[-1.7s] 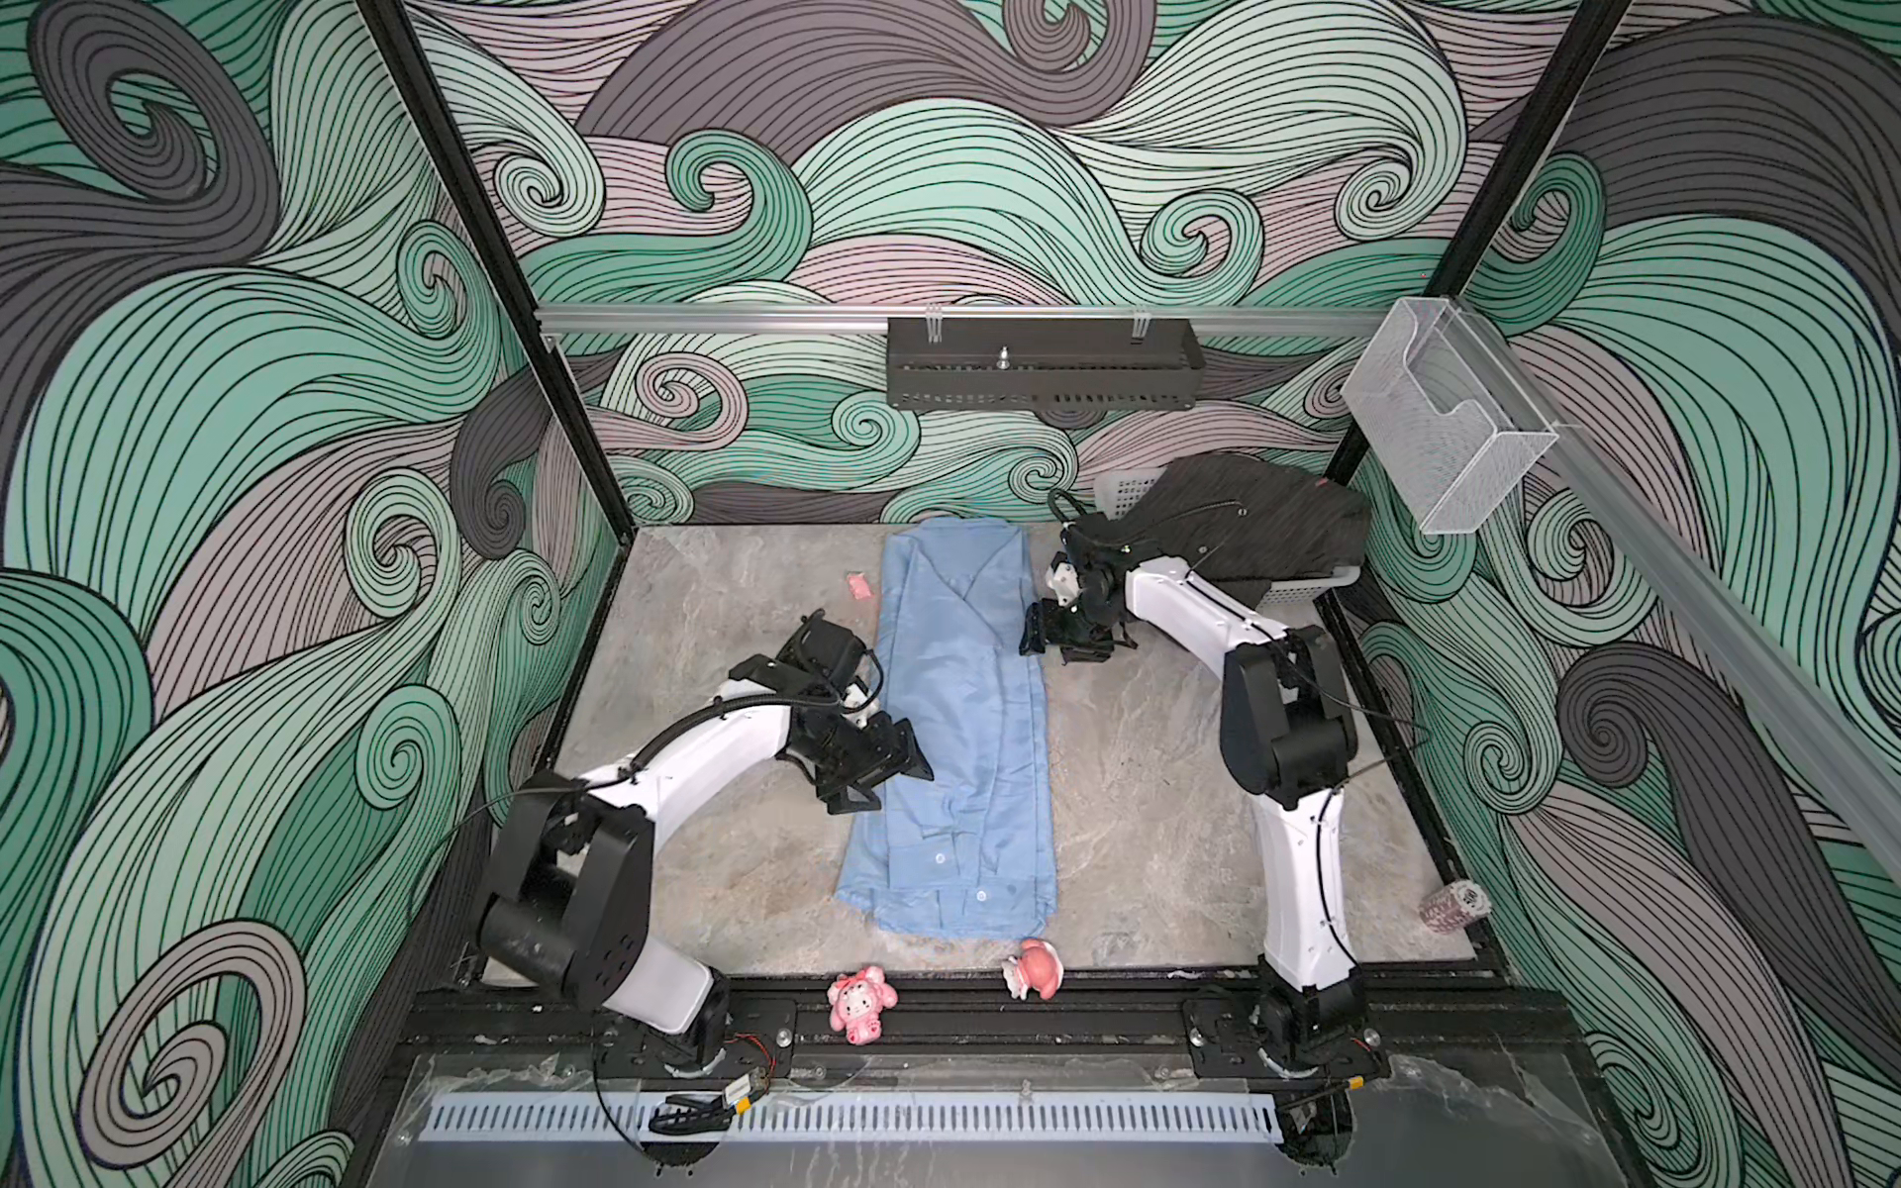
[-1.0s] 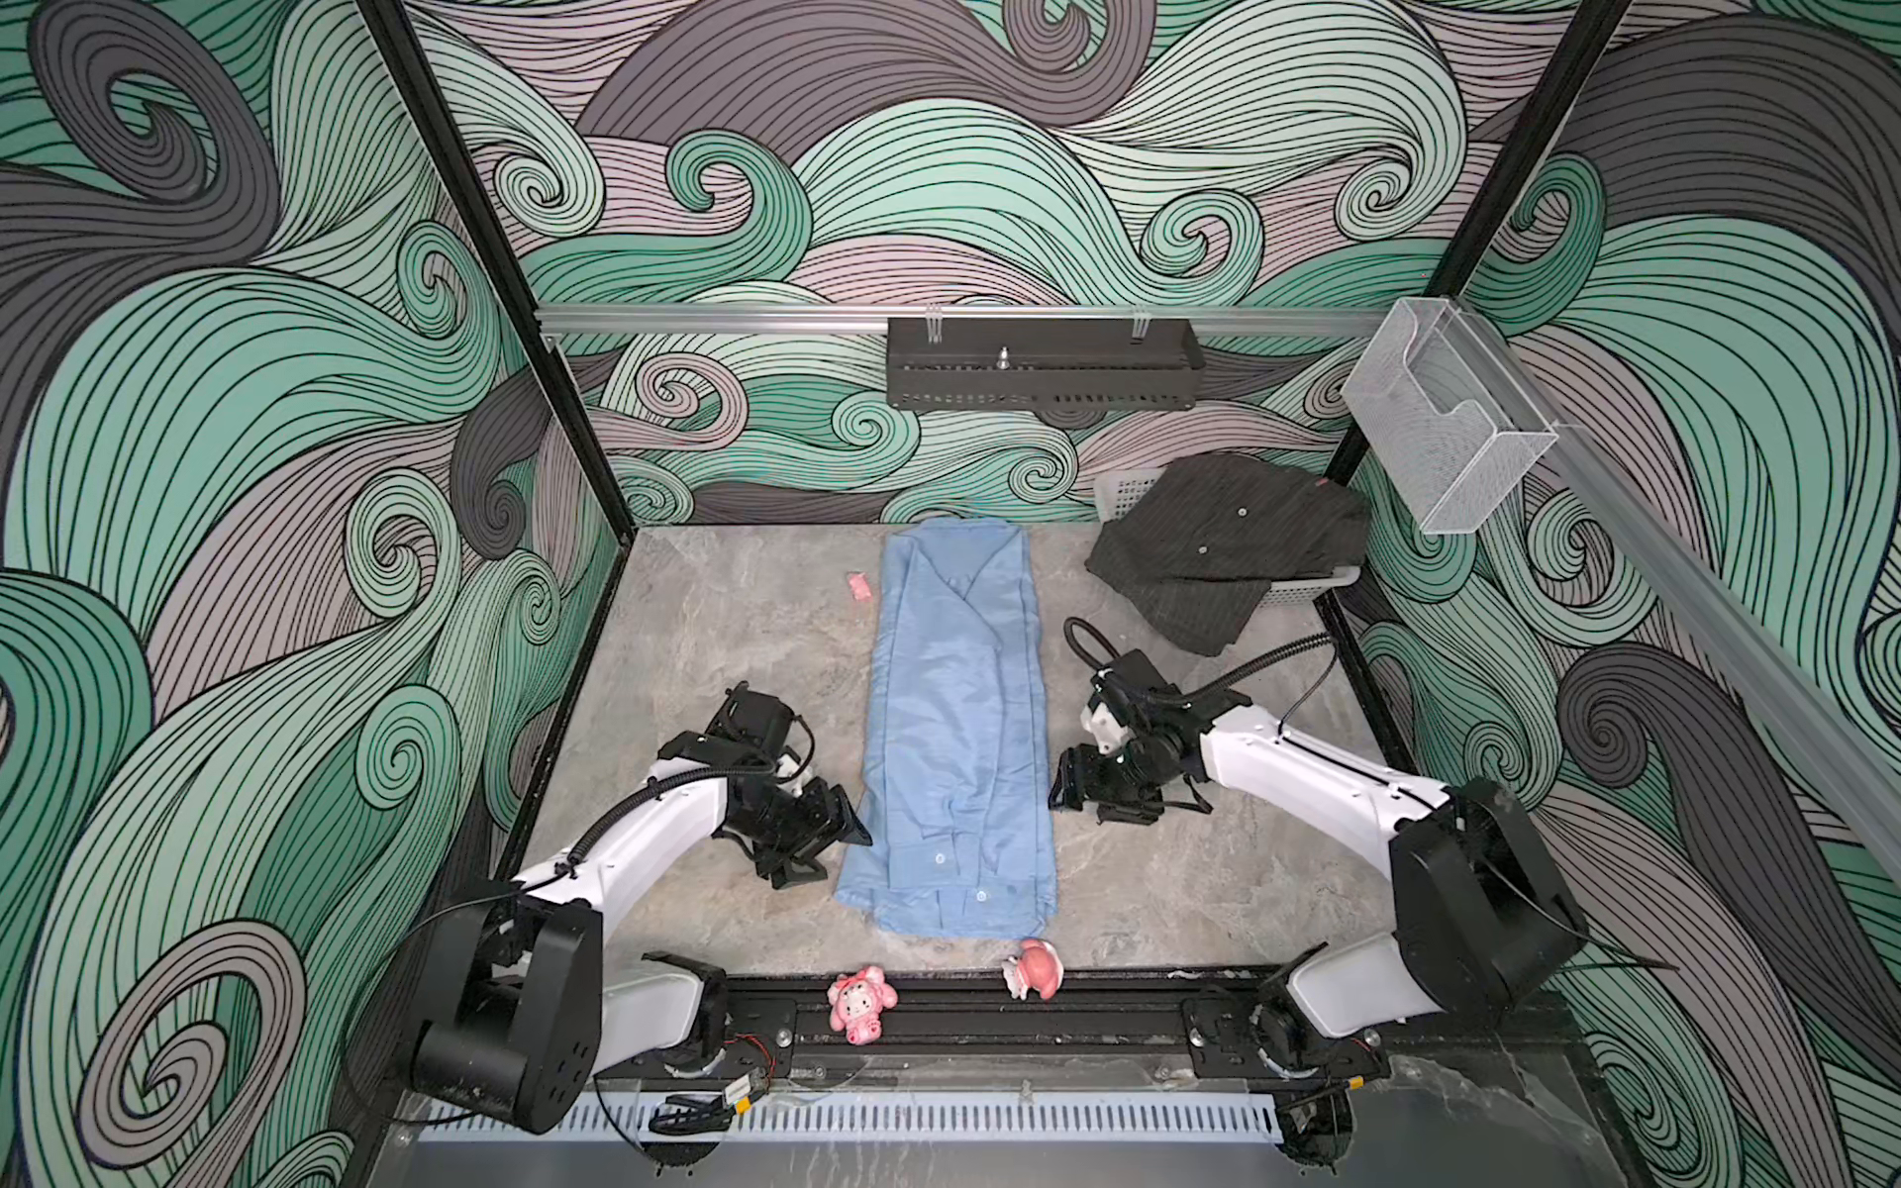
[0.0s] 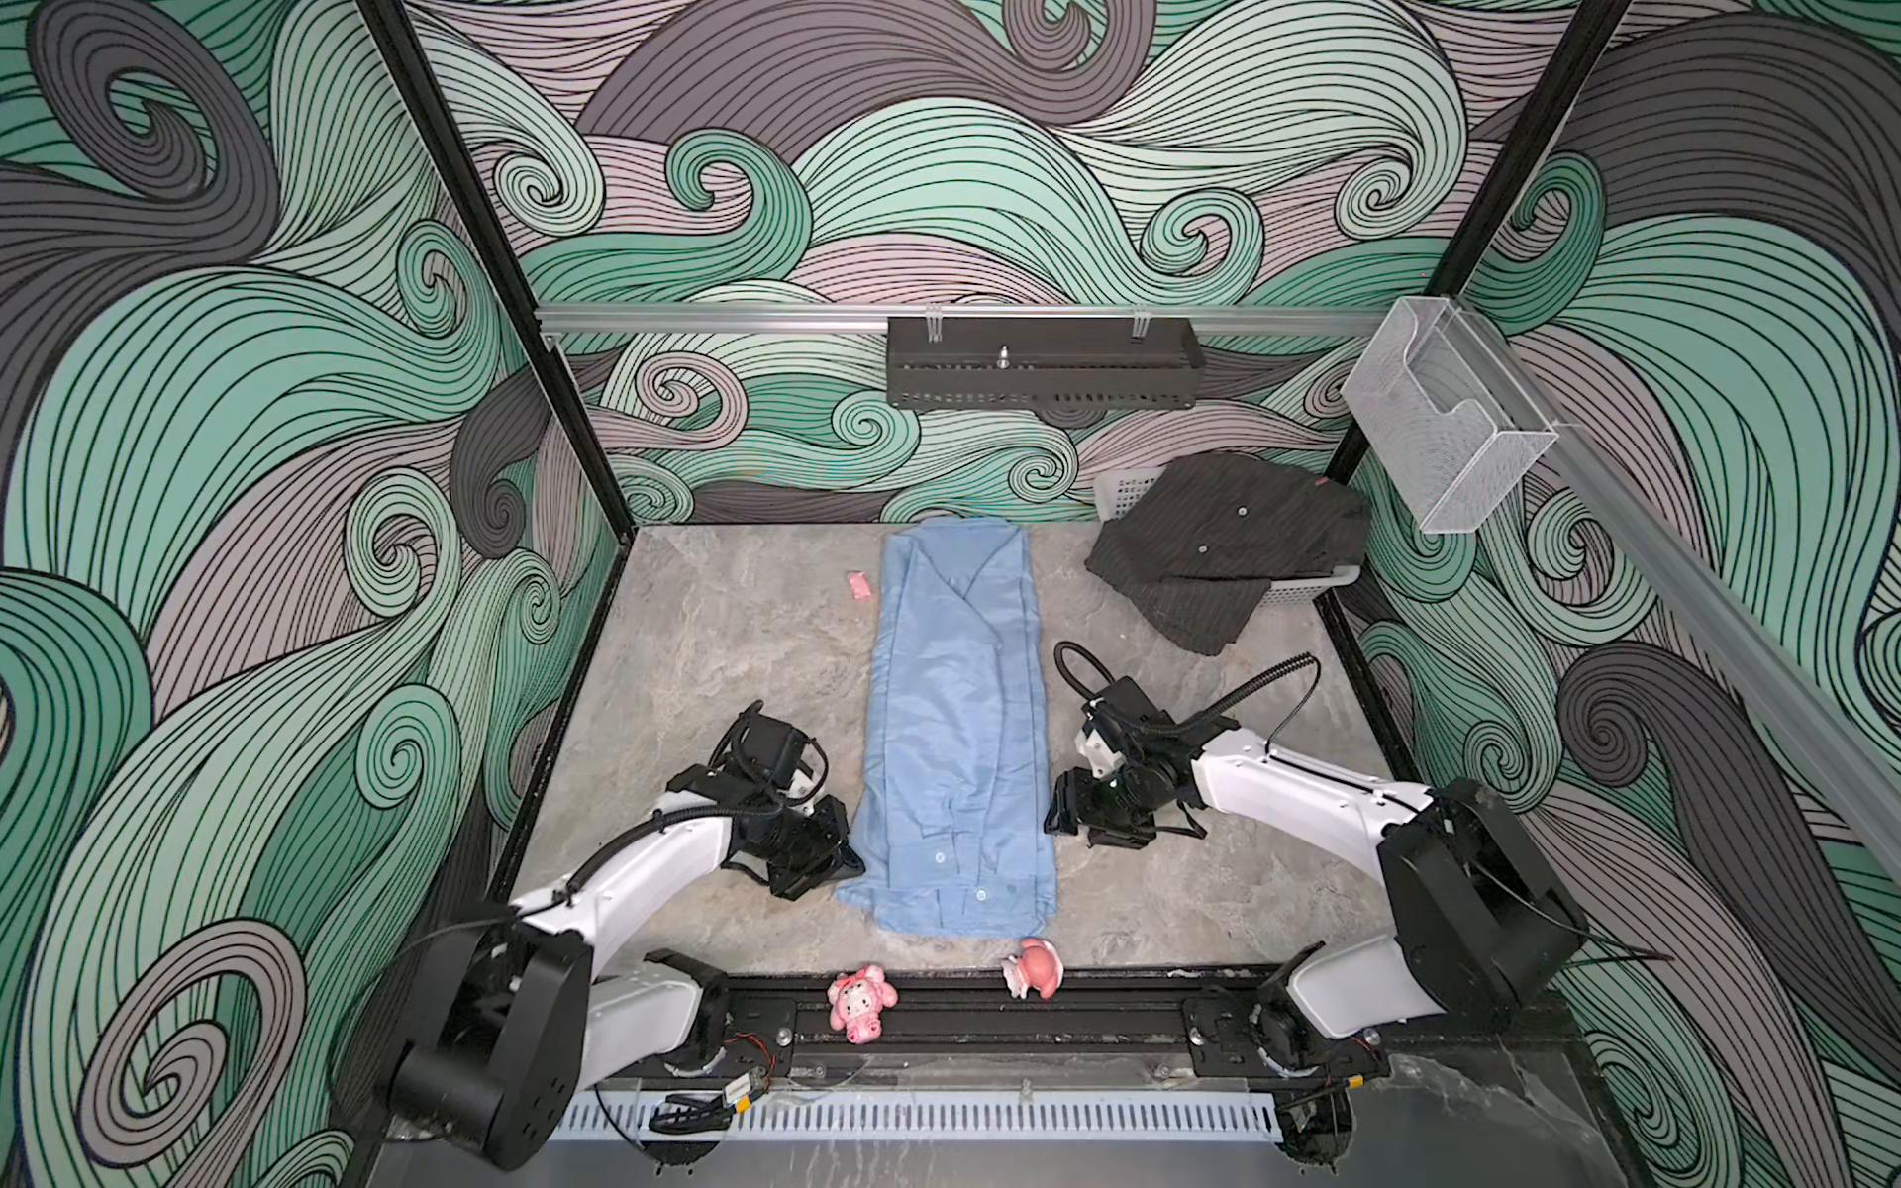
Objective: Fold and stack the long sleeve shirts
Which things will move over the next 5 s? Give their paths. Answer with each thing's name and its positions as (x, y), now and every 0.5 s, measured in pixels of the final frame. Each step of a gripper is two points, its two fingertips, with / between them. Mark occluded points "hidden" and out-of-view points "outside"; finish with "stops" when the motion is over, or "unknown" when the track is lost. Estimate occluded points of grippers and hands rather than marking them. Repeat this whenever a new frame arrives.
light blue long sleeve shirt: (956, 734) (956, 734) (955, 737) (954, 740) (954, 740) (954, 740) (958, 675) (959, 639) stops
left gripper: (864, 867)/(832, 885) (869, 865)/(825, 896) (868, 880)/(830, 902) (879, 882)/(843, 906) (888, 894)/(861, 915) (894, 873)/(885, 882) (914, 757)/(905, 766) (913, 672)/(904, 681) (919, 623)/(910, 632) stops
right gripper: (1046, 826)/(1078, 835) (1046, 849)/(1078, 858) (1022, 873)/(1059, 881) (1001, 879)/(1040, 891) (1004, 888)/(1037, 900) (1007, 894)/(1022, 903) (1007, 792)/(1019, 801) (1007, 706)/(1019, 715) (1014, 653)/(1026, 662) (1004, 627)/(1019, 636) (1016, 621)/(1031, 633)

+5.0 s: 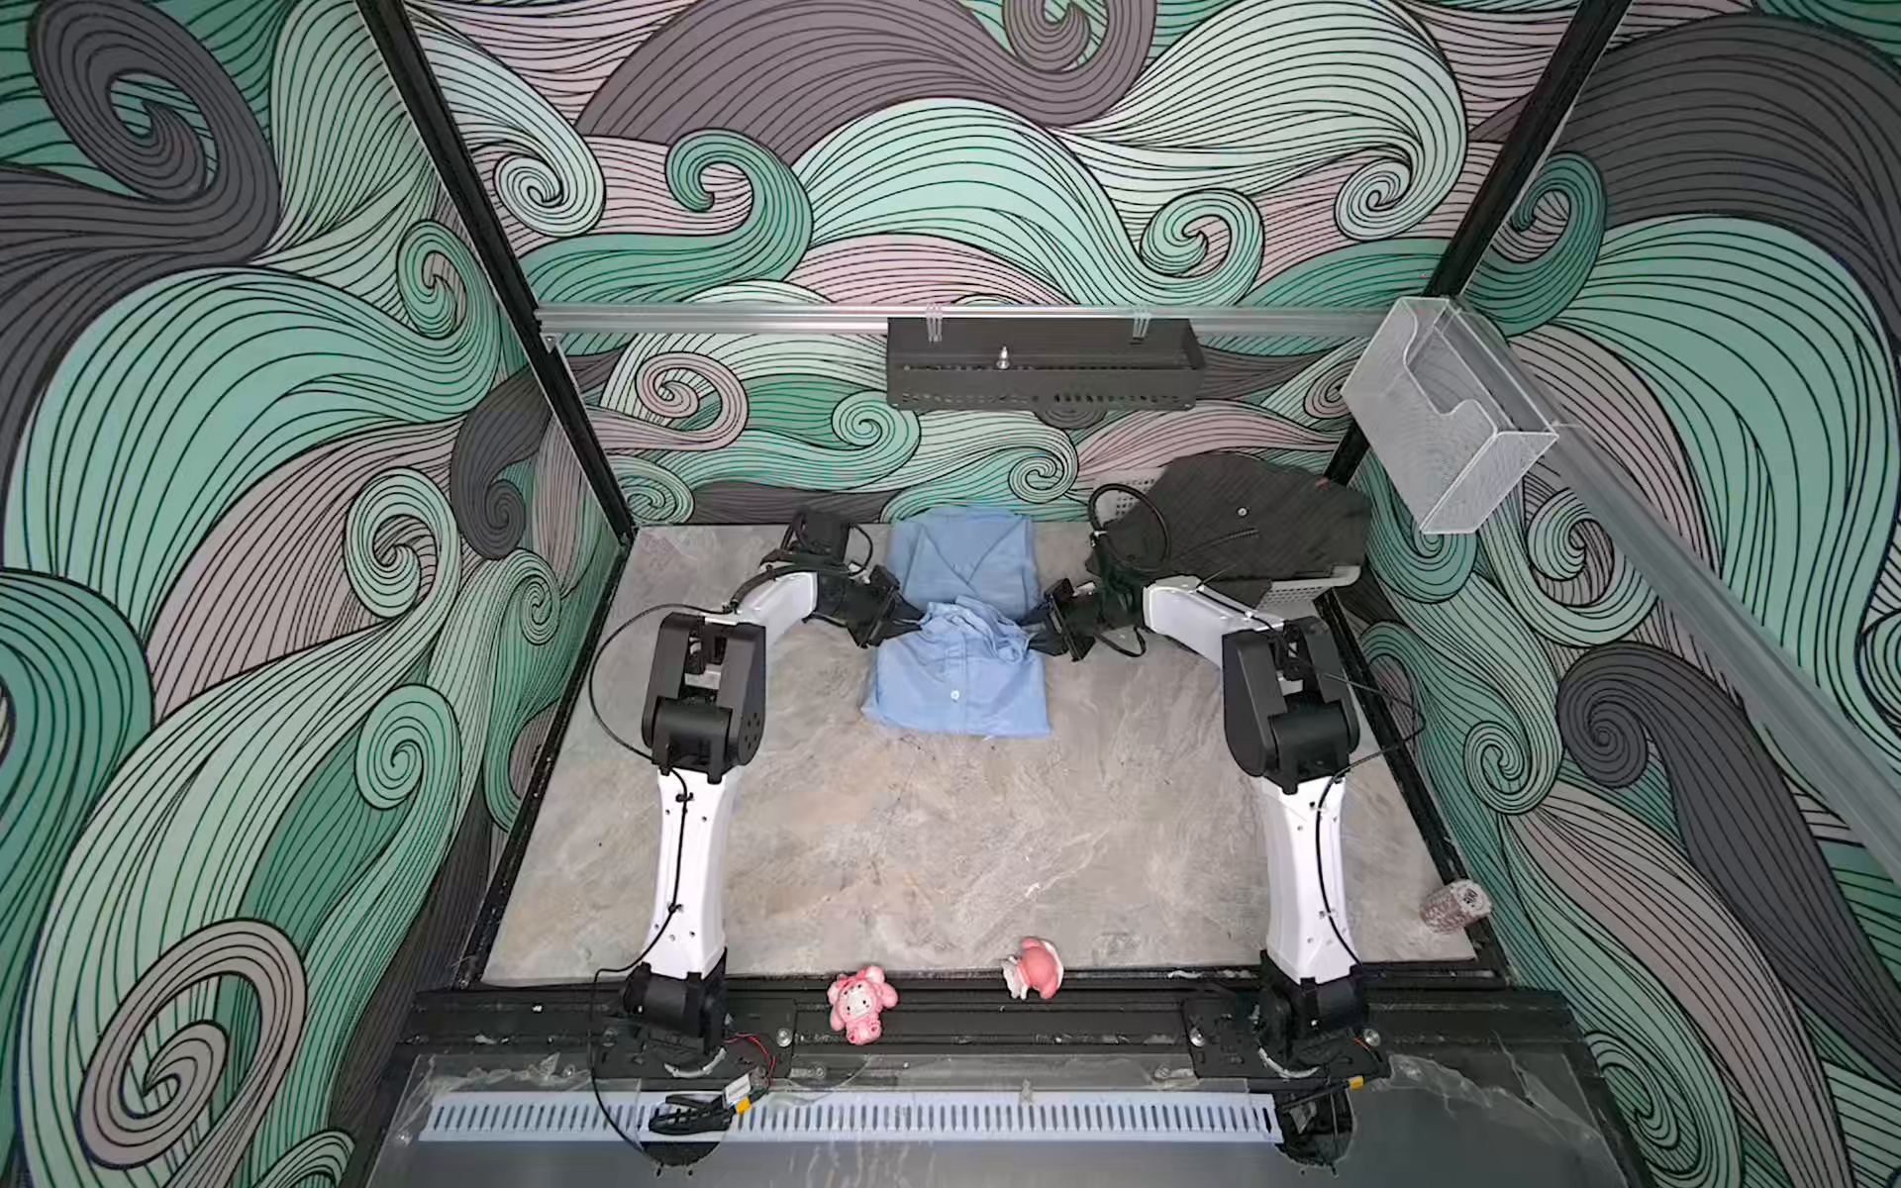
light blue long sleeve shirt: (962, 624) (964, 624) (967, 624) (968, 624) (962, 665) (956, 769) (962, 766) (985, 759) stops
left gripper: (924, 618)/(918, 627) (935, 640)/(923, 655) (947, 662)/(928, 684) (954, 686)/(930, 713) (918, 710)/(894, 734) (864, 671)/(829, 698) (885, 772)/(855, 799) (885, 728)/(855, 752) (840, 693)/(813, 714) (836, 717)/(807, 742) (841, 748)/(814, 778)
right gripper: (1016, 621)/(1031, 633) (1007, 605)/(1026, 618) (999, 589)/(1022, 603) (986, 591)/(1013, 603) (995, 659)/(1025, 671) (977, 745)/(1013, 751) (1046, 698)/(1081, 704) (1065, 770)/(1101, 778) (1003, 722)/(1034, 736) (960, 742)/(992, 755) (954, 751)/(986, 763)

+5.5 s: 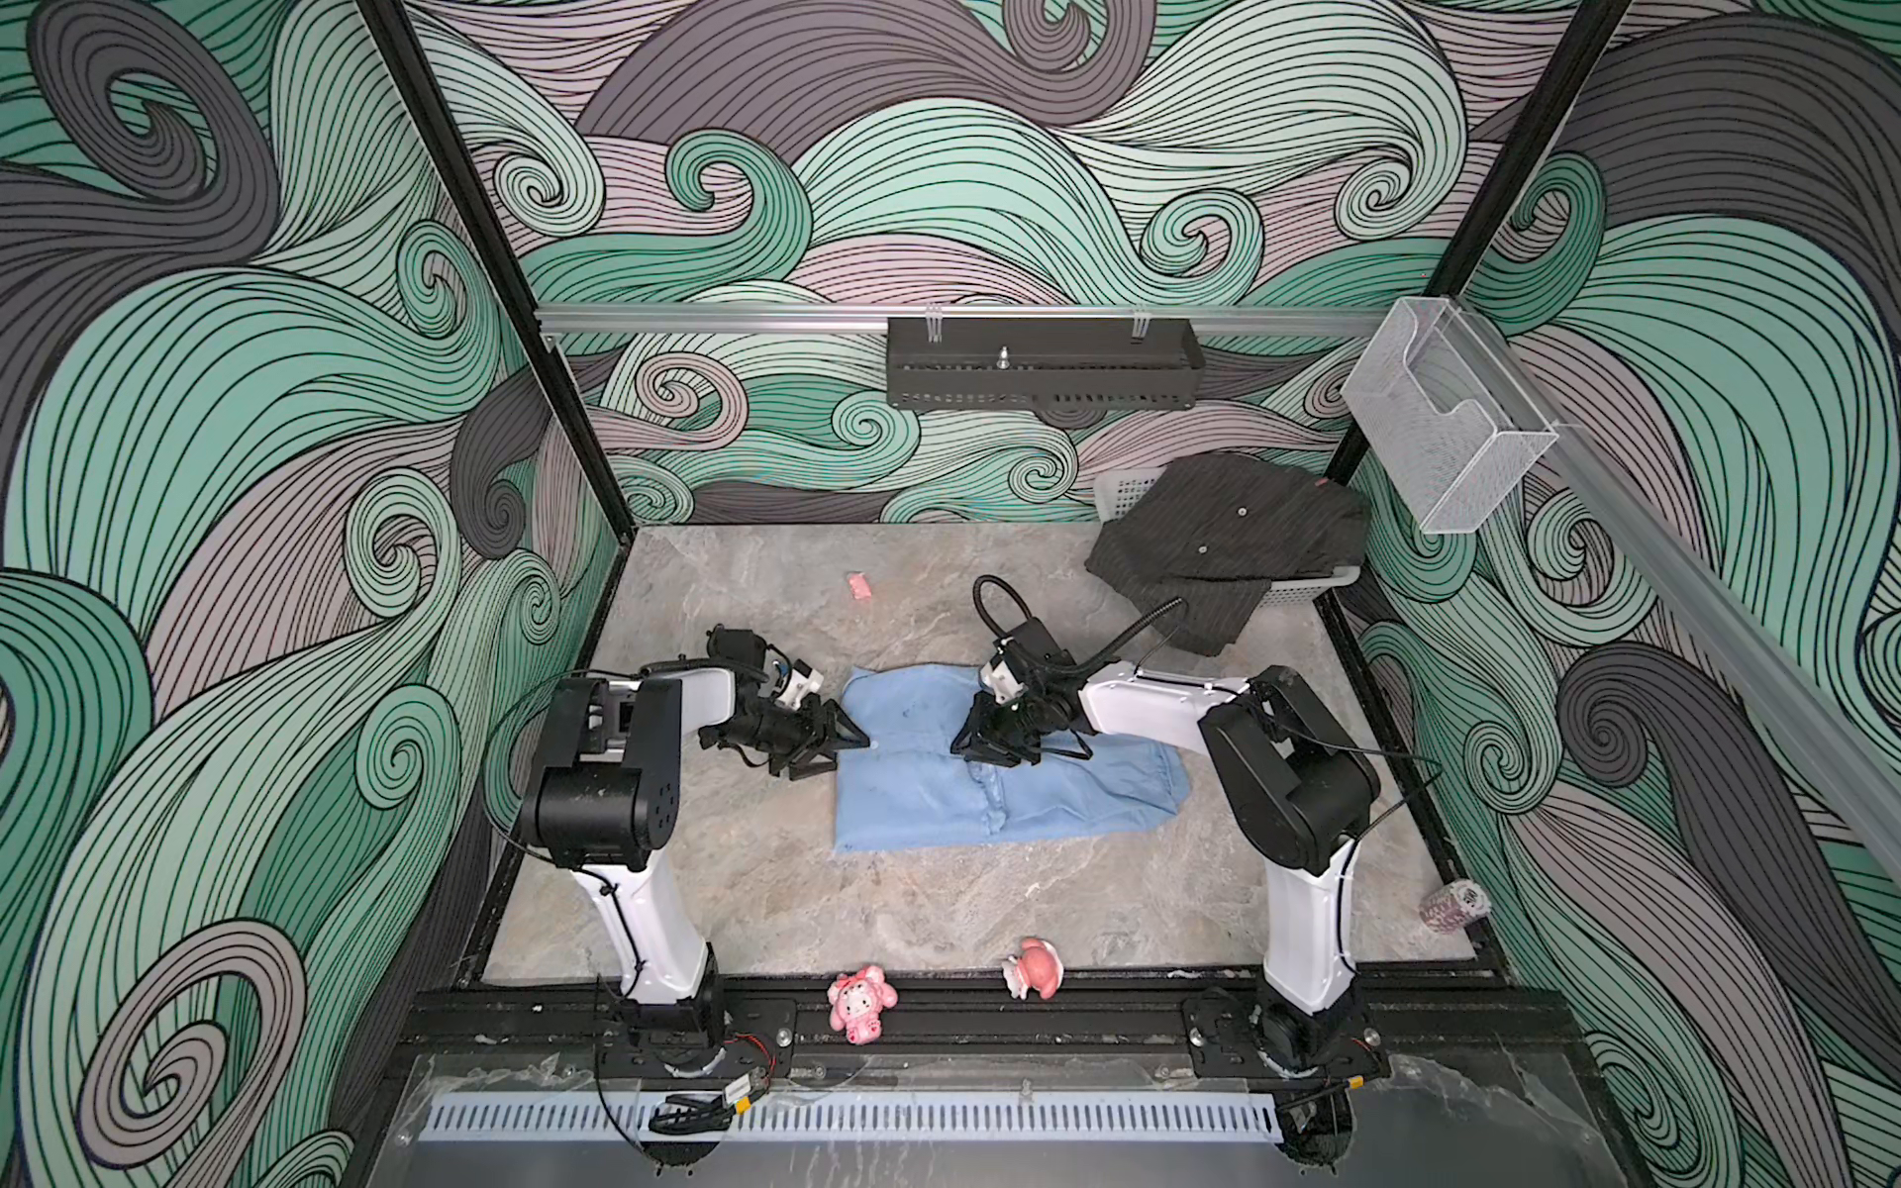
left gripper: (870, 740)/(841, 766) (870, 749)/(848, 761) (860, 747)/(846, 756) (850, 740)/(838, 749) (875, 738)/(863, 747) (924, 741)/(910, 749) (962, 742)/(947, 754) (962, 745)/(950, 754) (968, 740)/(956, 748) (1034, 716)/(1022, 725) (1052, 725)/(1039, 732)
right gripper: (954, 751)/(986, 763) (954, 751)/(986, 763) (940, 755)/(972, 769) (954, 772)/(987, 781) (971, 774)/(1002, 783) (974, 761)/(1003, 775) (992, 734)/(1022, 754) (1099, 719)/(1126, 737) (1090, 742)/(1117, 754) stops

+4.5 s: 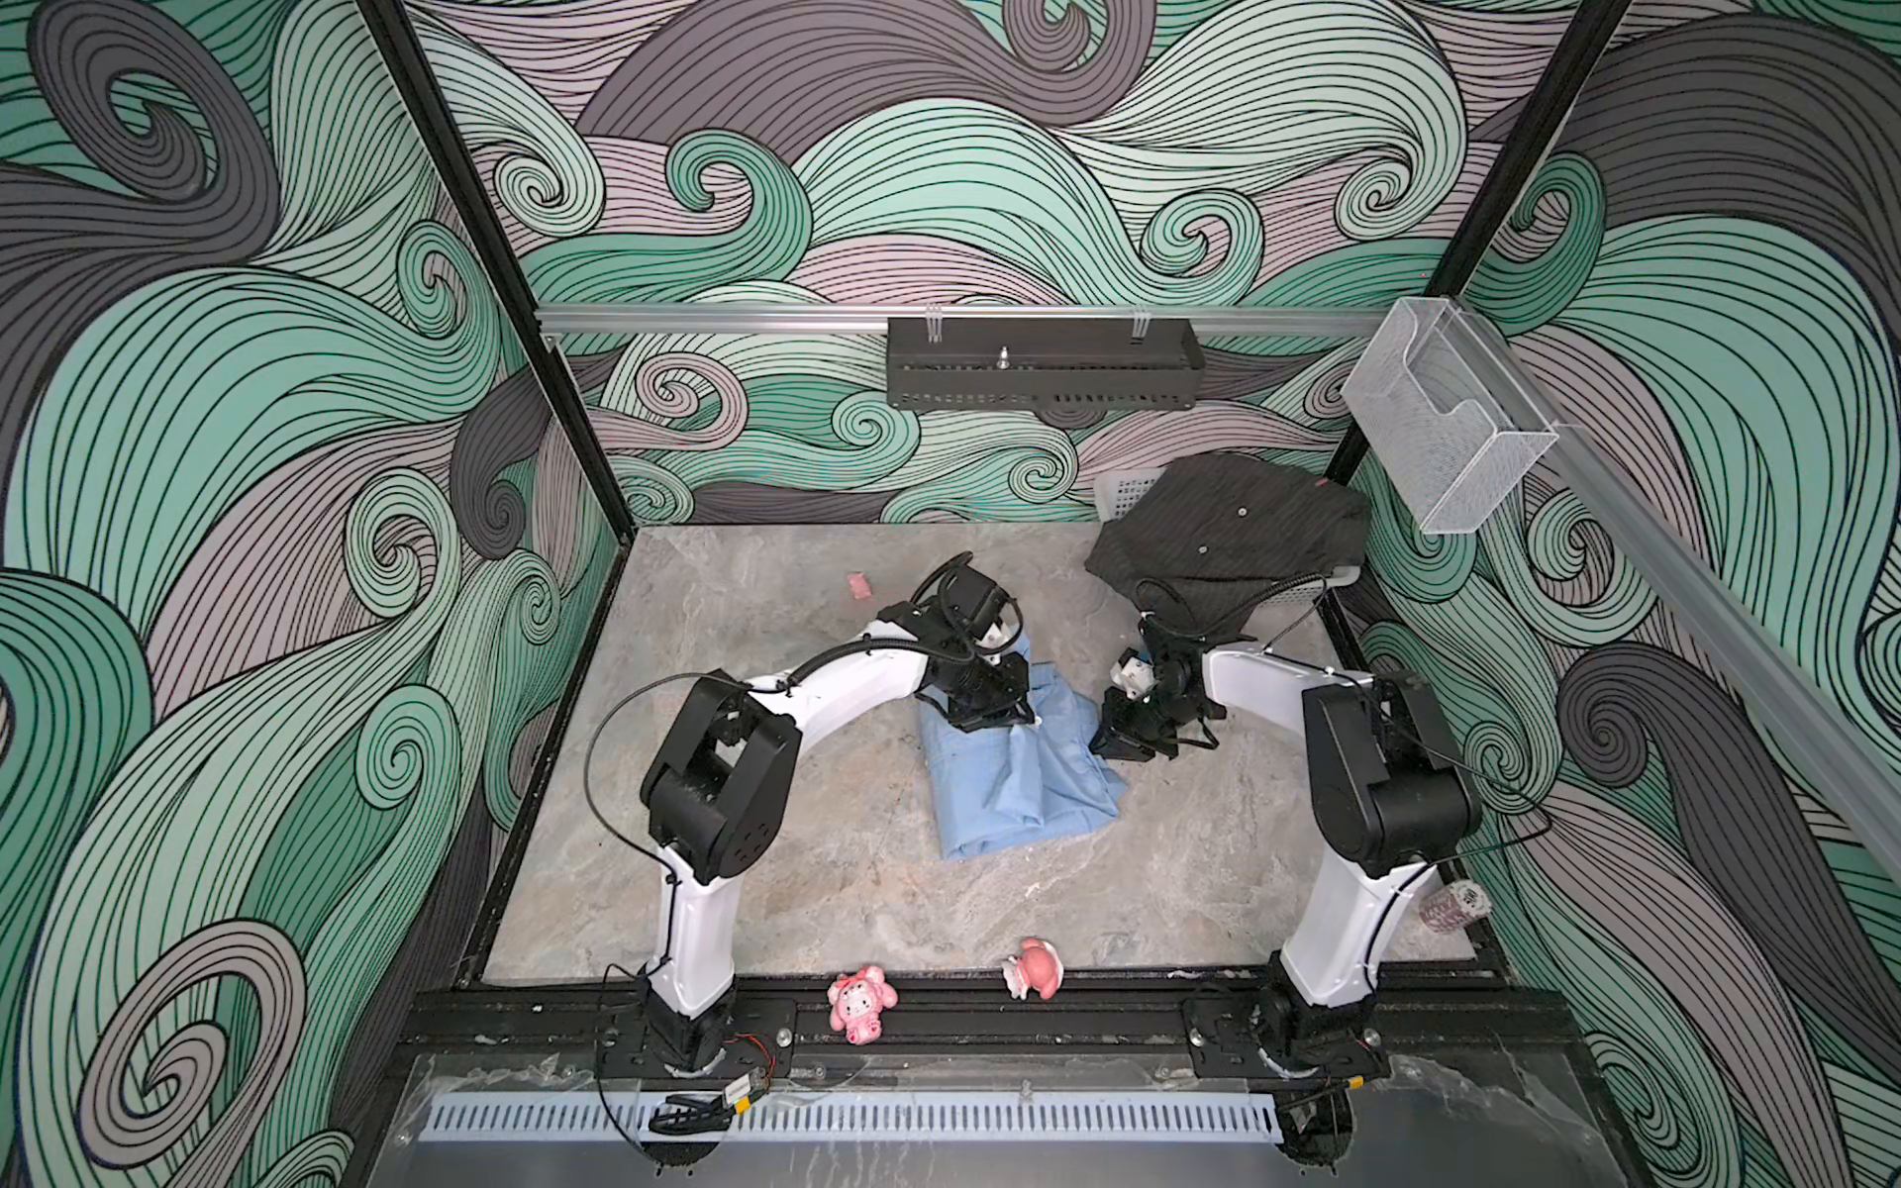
left gripper: (1034, 716)/(1022, 725) (1052, 725)/(1039, 732) (1060, 740)/(1046, 745) (1087, 707)/(1051, 722) (1013, 662)/(980, 683) (1018, 653)/(986, 674) (1024, 643)/(991, 664) (1001, 689)/(966, 707) (1019, 734)/(986, 754) (1025, 749)/(990, 772) (1031, 737)/(994, 756)
right gripper: (1090, 748)/(1117, 760) (1090, 754)/(1117, 764) (1090, 760)/(1117, 769) (1099, 722)/(1132, 740) (1043, 737)/(1069, 748) (1037, 696)/(1063, 711) (1032, 656)/(1056, 673) (1069, 685)/(1093, 701) (1066, 776)/(1090, 793) (1080, 794)/(1108, 812) (1095, 801)/(1126, 817)

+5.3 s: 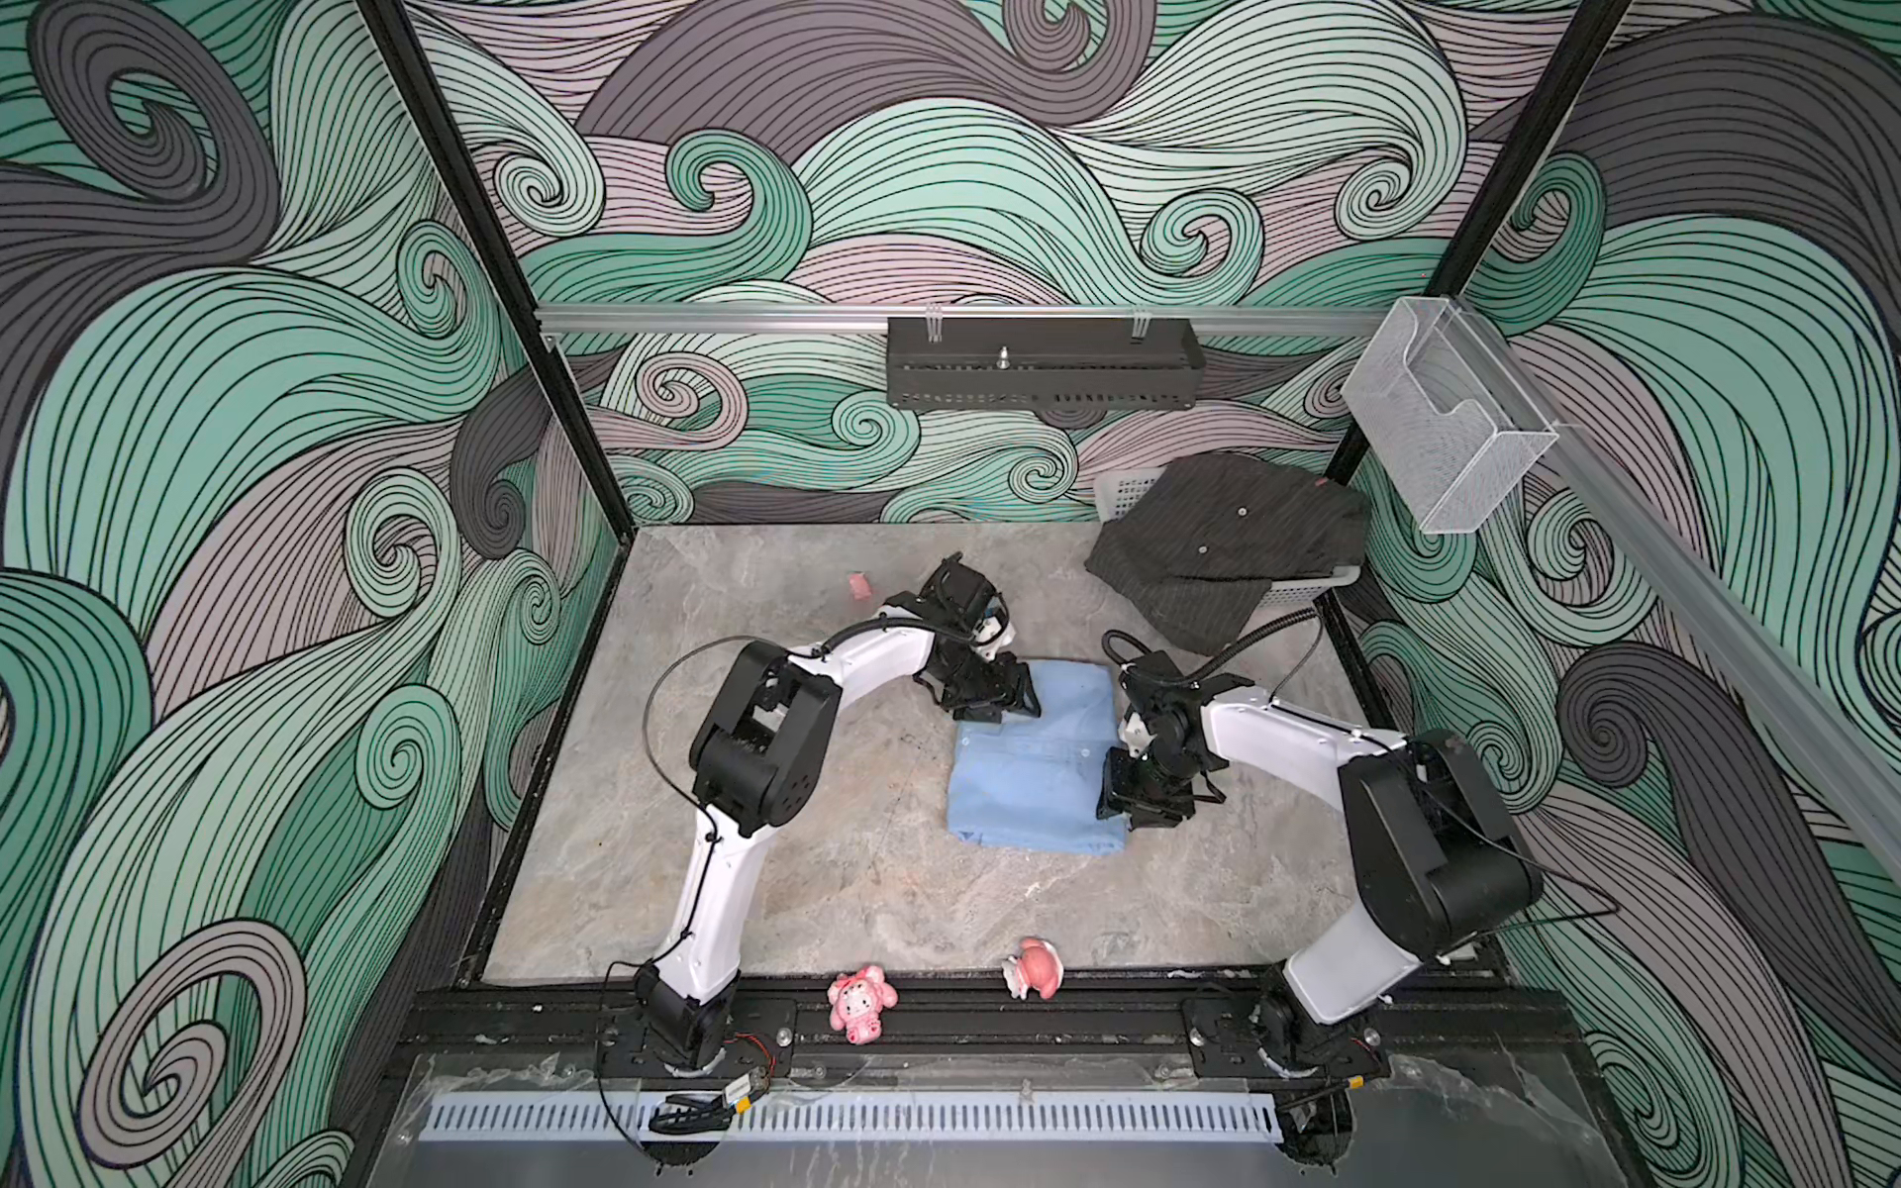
light blue long sleeve shirt: (1040, 757) (968, 748) (909, 741) (897, 740) (897, 740) (897, 740) (894, 734) (886, 727) (905, 744) (982, 768) (1075, 742)
left gripper: (1040, 710)/(1001, 722) (950, 722)/(915, 740) (891, 685)/(855, 702) (927, 748)/(905, 769) (955, 828)/(911, 825) (967, 839)/(923, 827) (965, 810)/(925, 795) (960, 784)/(923, 766) (985, 781)/(955, 775) (1039, 770)/(1021, 782) (1066, 719)/(1058, 731)
right gripper: (1099, 814)/(1132, 826) (1043, 760)/(1072, 766) (993, 703)/(1023, 709) (1026, 787)/(1065, 822) (1067, 813)/(1114, 871) (1075, 816)/(1125, 881) (1077, 818)/(1128, 884) (1078, 820)/(1129, 885) (1092, 813)/(1137, 879) (1126, 789)/(1158, 857) (1155, 757)/(1179, 826)

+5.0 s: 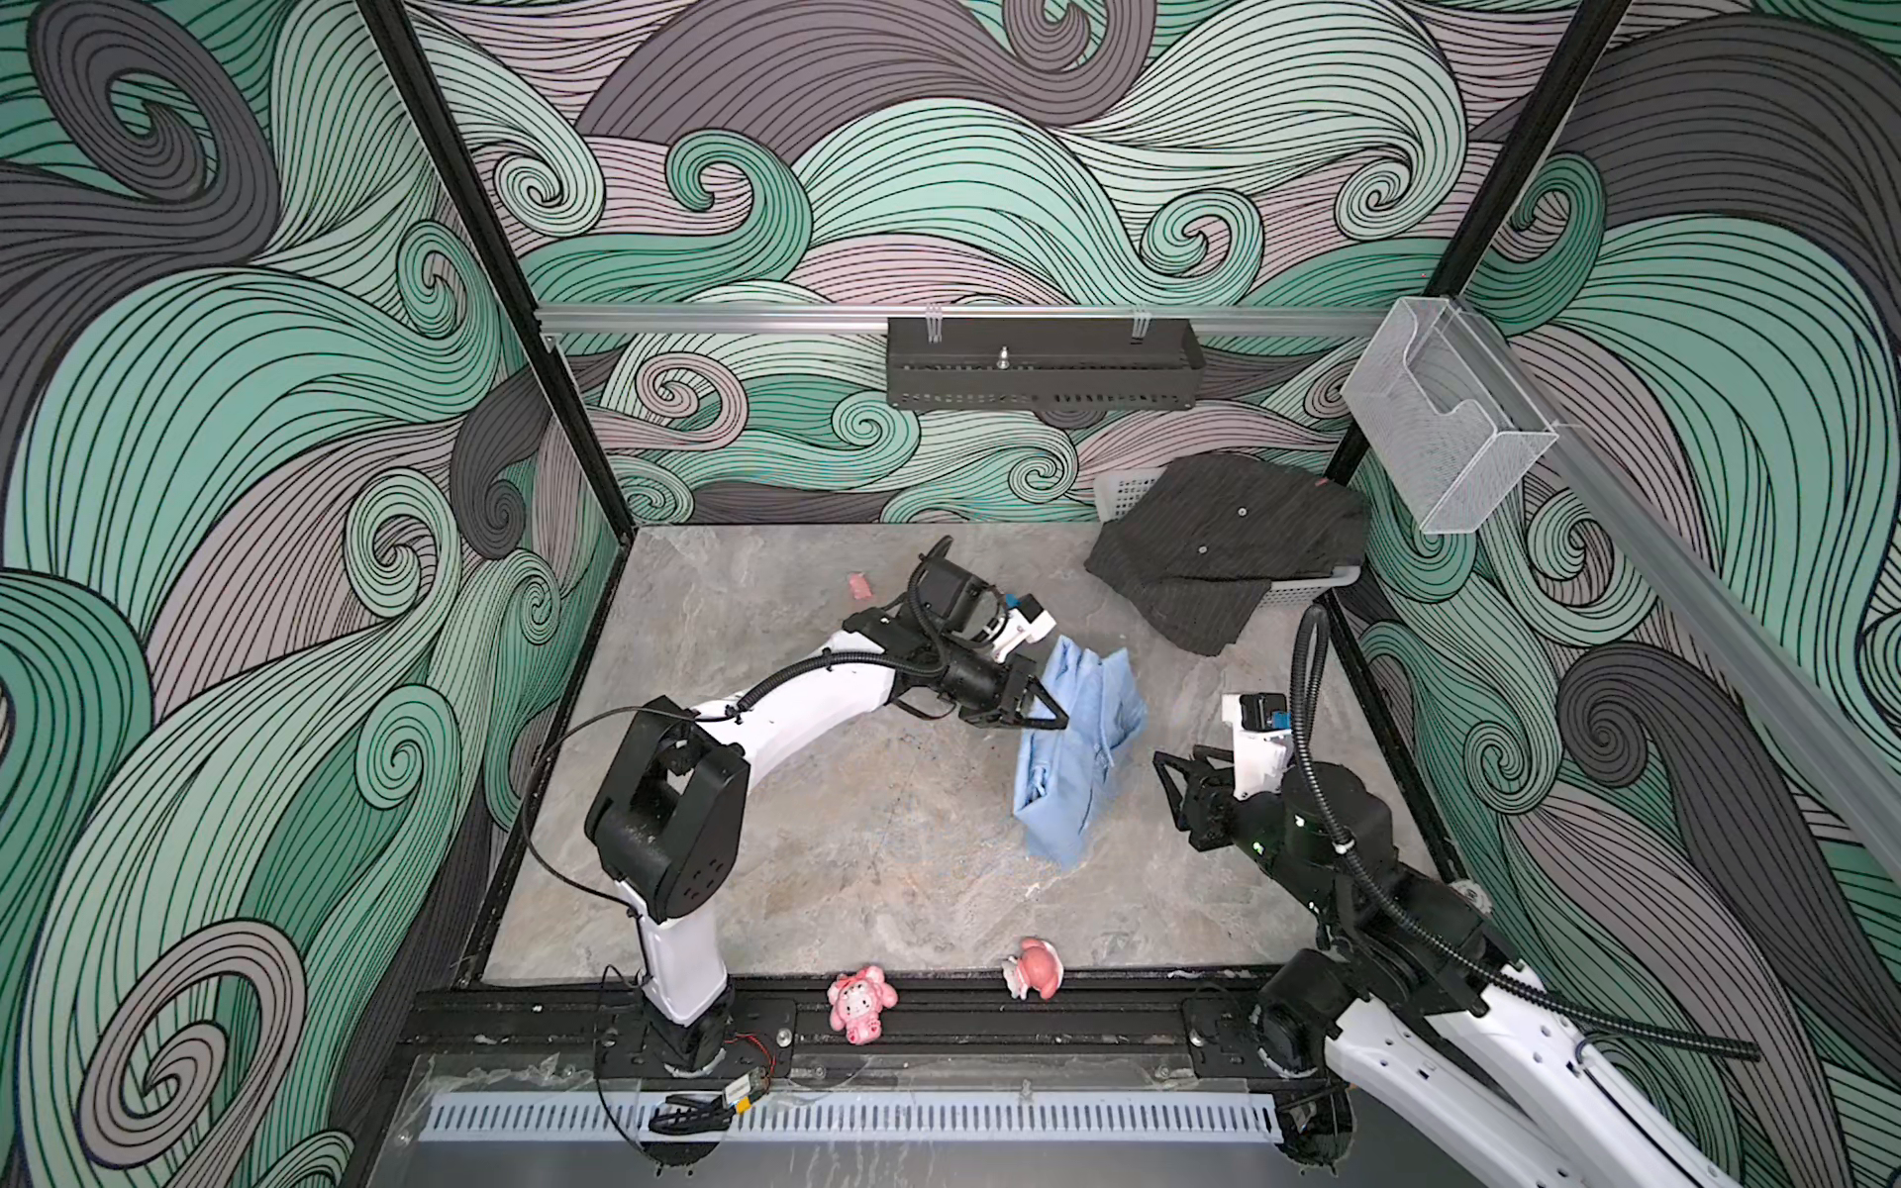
light blue long sleeve shirt: (1075, 742) (1004, 769) (986, 772) (964, 764) (980, 781) stops
left gripper: (1066, 719)/(1058, 731) (947, 754)/(936, 763) (938, 766)/(926, 772) (934, 764)/(923, 773) (929, 769)/(917, 775) (927, 766)/(915, 772) (926, 771)/(914, 777) (934, 751)/(908, 766) (937, 731)/(902, 747) (933, 721)/(900, 731) (928, 722)/(897, 729)
right gripper: (1155, 757)/(1179, 826) (1090, 769)/(1117, 811) (1025, 772)/(1057, 800) (976, 738)/(1007, 769) (1048, 752)/(1057, 785) (1016, 784)/(1054, 805) (1014, 772)/(1041, 798) (1058, 766)/(1078, 791) (1072, 753)/(1092, 777) stops

